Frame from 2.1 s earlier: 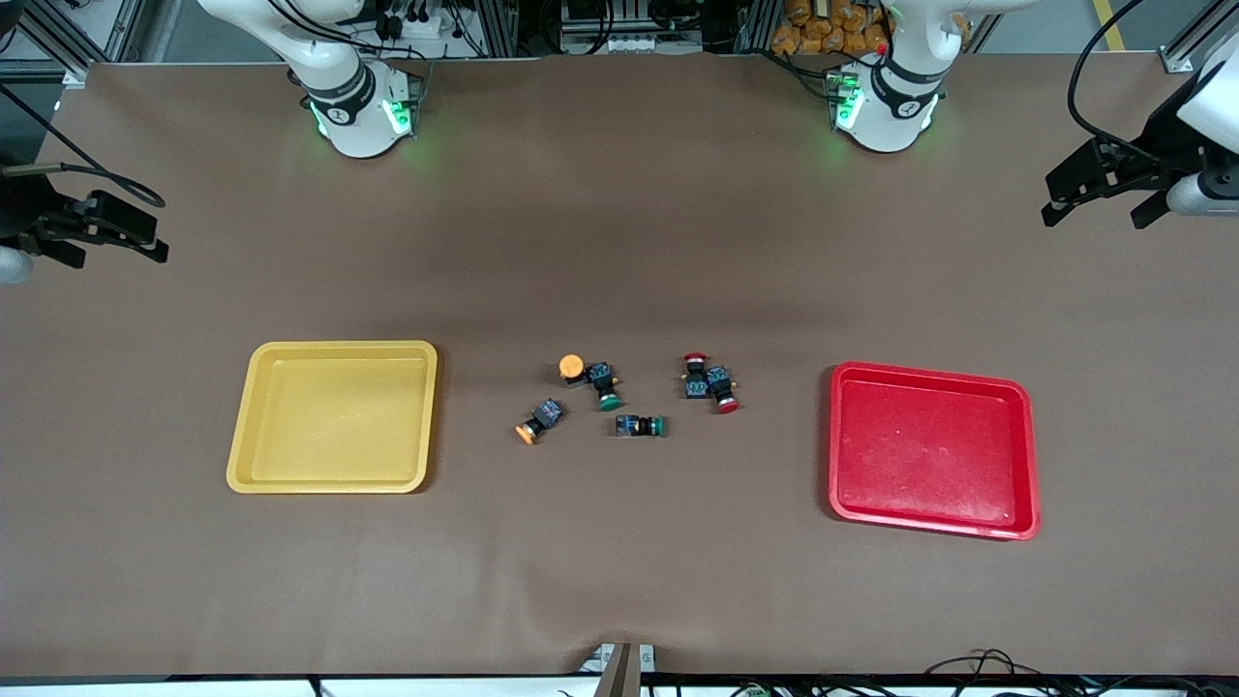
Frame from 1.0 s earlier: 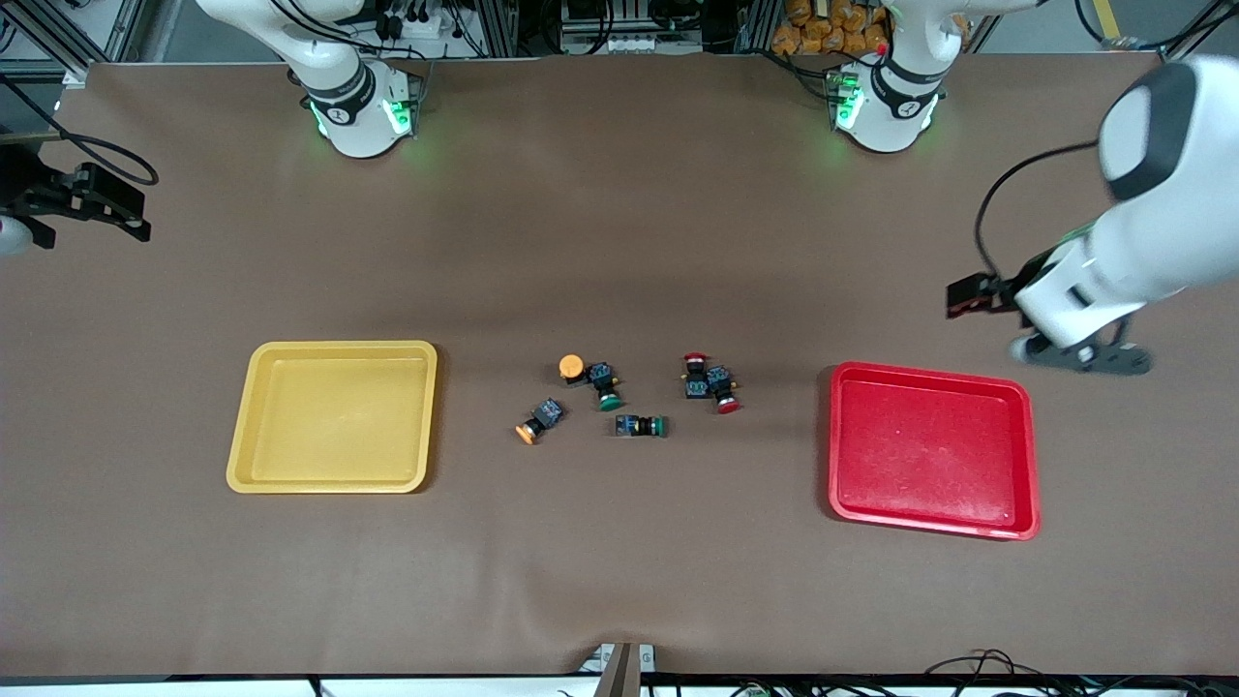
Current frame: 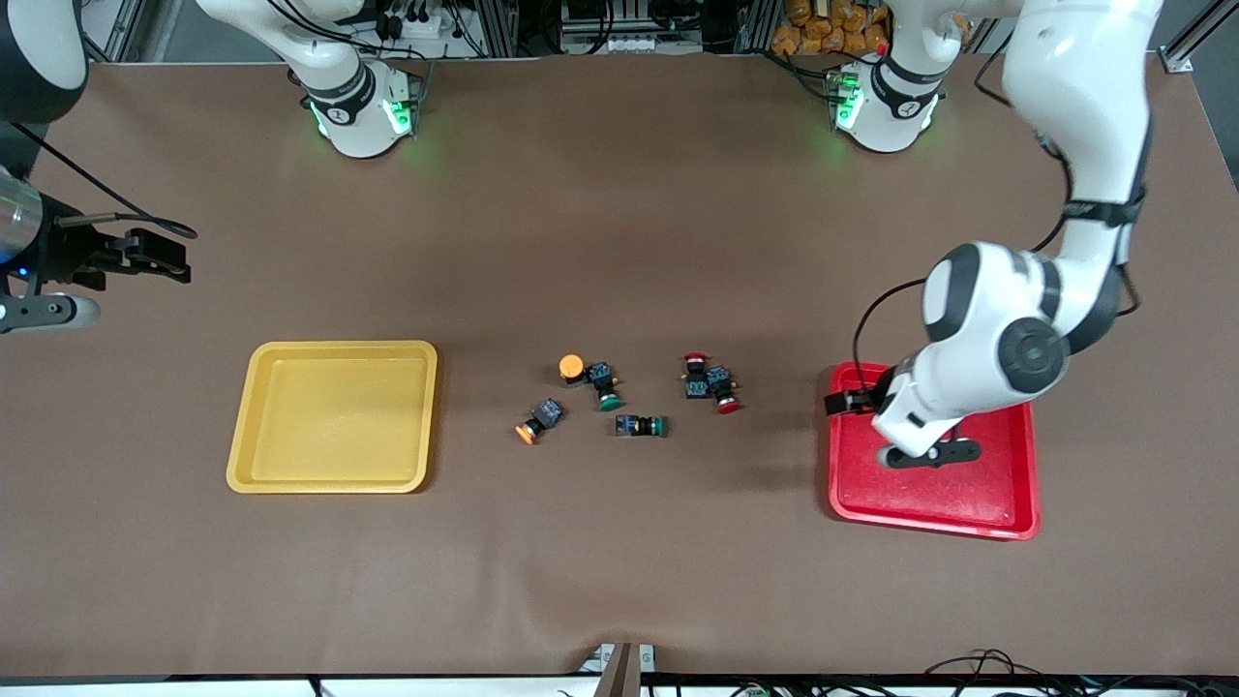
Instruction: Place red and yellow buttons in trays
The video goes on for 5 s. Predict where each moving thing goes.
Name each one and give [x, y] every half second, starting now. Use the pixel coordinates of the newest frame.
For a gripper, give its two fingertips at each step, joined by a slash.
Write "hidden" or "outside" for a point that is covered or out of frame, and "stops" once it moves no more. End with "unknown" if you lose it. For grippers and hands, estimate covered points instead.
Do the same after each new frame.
red push button: [722, 389] [722, 389] [722, 389] [722, 389] [721, 389] hidden [871, 418] [953, 428] [951, 435] hidden [951, 440]
robot's left gripper: [831, 412]/[886, 405] [751, 408]/[798, 387] [720, 406]/[764, 383] [708, 404]/[751, 381] [716, 400]/[737, 390] [771, 418]/[792, 412] [859, 434]/[879, 432] [943, 441]/[963, 443] [930, 449]/[967, 452] [853, 439]/[903, 448] [758, 410]/[807, 397]
robot's right gripper: [109, 283]/[187, 276] [111, 286]/[186, 280] [122, 285]/[186, 284] [148, 293]/[209, 294] [210, 313]/[267, 324] [268, 341]/[321, 363] [369, 384]/[410, 419] [471, 408]/[505, 447] [506, 414]/[537, 452] [515, 412]/[546, 449] [521, 416]/[547, 444]

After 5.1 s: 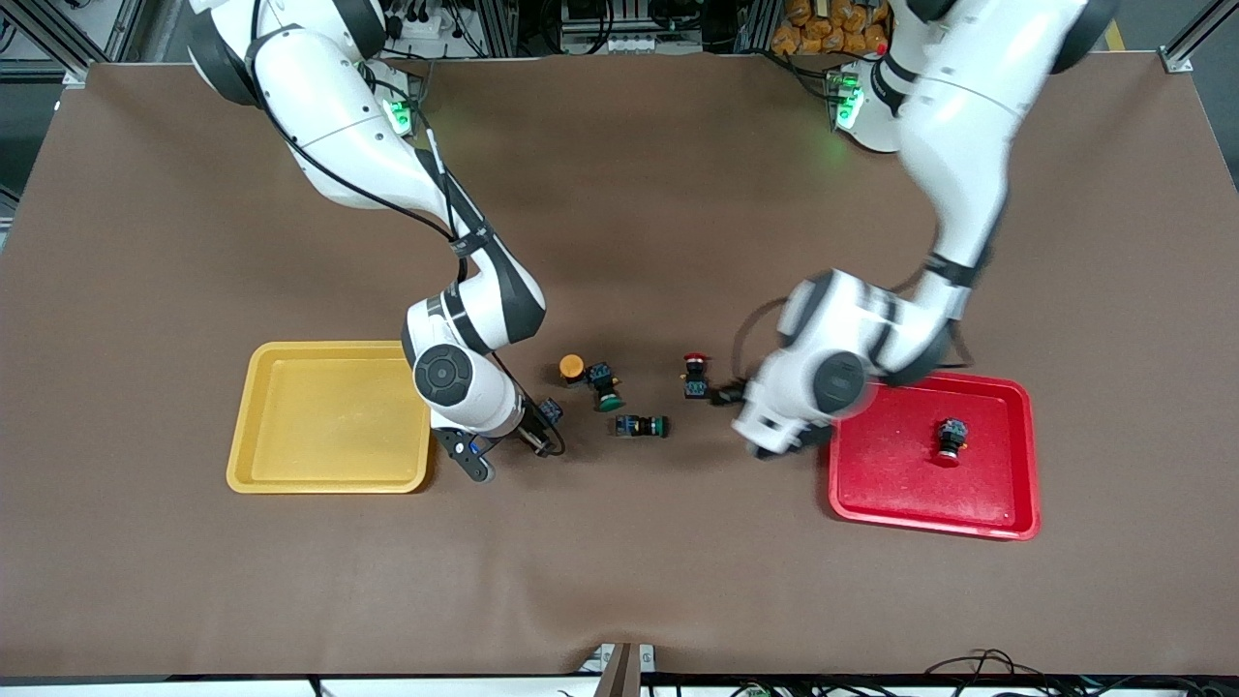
red push button: [695, 376] hidden hidden hidden hidden hidden hidden hidden [873, 441] stops
yellow push button: [538, 420] [531, 422] [483, 418] [382, 407] [310, 405] [303, 408] stops
robot's left gripper: [719, 393]/[769, 378] [679, 375]/[729, 364] [656, 367]/[703, 359] [670, 374]/[701, 370] [721, 387]/[739, 387] [841, 421]/[860, 423] [866, 430]/[888, 432] [890, 437]/[945, 441] [950, 345]/[1022, 349] [983, 305]/[1062, 309] [1041, 233]/[1127, 233]
robot's right gripper: [519, 418]/[545, 444] [523, 427]/[535, 439] [479, 430]/[493, 442] [358, 413]/[376, 419] [302, 422]/[319, 422] [289, 421]/[308, 419] [282, 418]/[329, 416] [345, 407]/[391, 422] [437, 378]/[478, 411] [529, 350]/[566, 387] [545, 344]/[581, 381]

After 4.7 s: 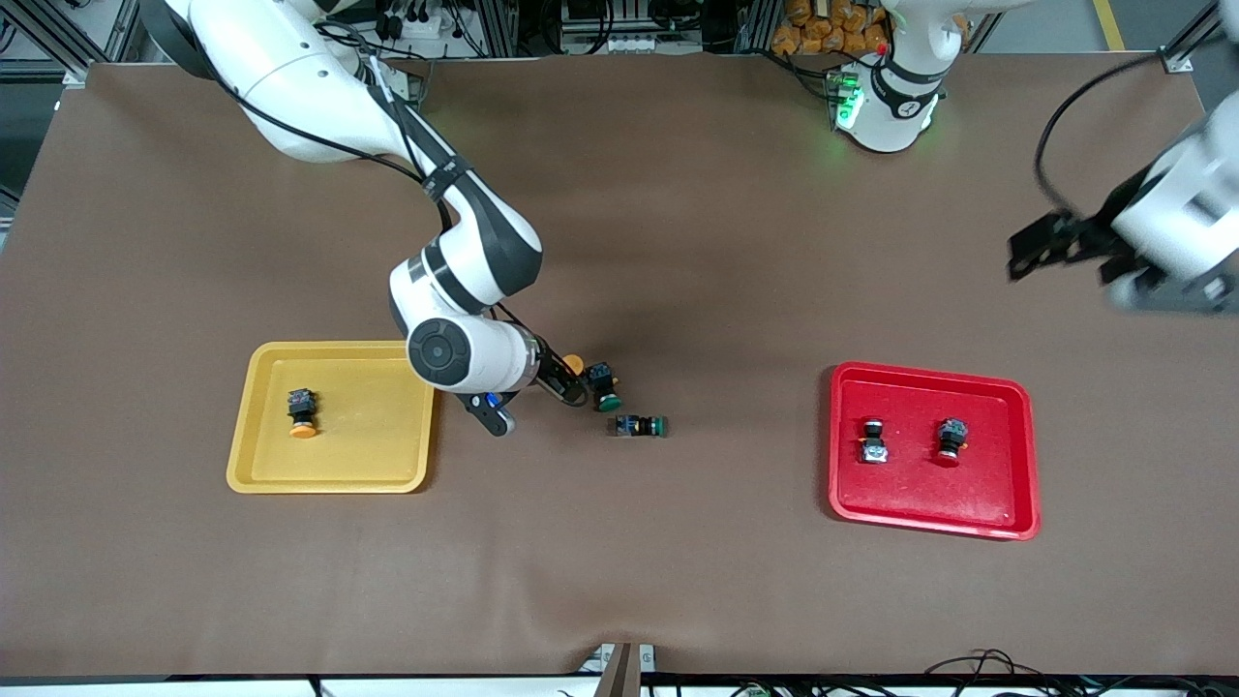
yellow push button: [573, 370] [573, 370] [573, 370] [566, 370] [508, 384] [416, 405] [378, 416] stops
robot's left gripper: [1011, 277]/[1094, 280] [1020, 225]/[1103, 224] [1014, 236]/[1095, 235] [1015, 255]/[1094, 255] [1010, 257]/[1088, 258] [1030, 260]/[1110, 261] [1054, 251]/[1141, 252] [1075, 252]/[1163, 254] [1061, 233]/[1146, 237] stops
robot's right gripper: [537, 343]/[574, 380] [554, 341]/[590, 377] [557, 348]/[586, 377] [558, 363]/[572, 376] [498, 373]/[514, 385] [383, 405]/[402, 412] [343, 407]/[378, 416] [324, 427]/[376, 439] [275, 462]/[334, 473] [181, 368]/[256, 372] [137, 246]/[220, 248]

